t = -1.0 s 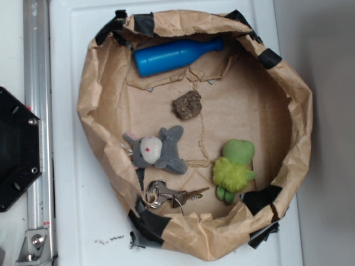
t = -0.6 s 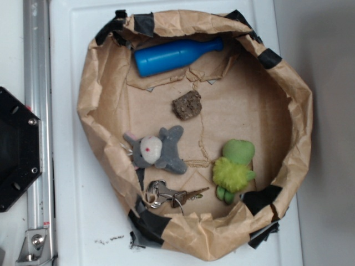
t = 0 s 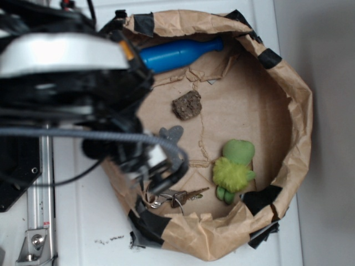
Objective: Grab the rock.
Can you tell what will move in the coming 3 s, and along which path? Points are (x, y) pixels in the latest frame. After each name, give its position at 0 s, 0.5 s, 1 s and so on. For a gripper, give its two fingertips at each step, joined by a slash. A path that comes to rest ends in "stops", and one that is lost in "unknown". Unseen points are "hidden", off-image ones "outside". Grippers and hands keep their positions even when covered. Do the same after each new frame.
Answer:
gray plush mouse: (157, 150) (157, 150) (157, 150) (157, 150) (157, 150) (155, 153) (154, 157)
robot's right gripper: (117, 84)/(149, 143) (142, 82)/(184, 123) (142, 82)/(185, 123) (171, 83)/(201, 121) (174, 82)/(204, 118) (181, 97)/(202, 124) (181, 98)/(201, 123)

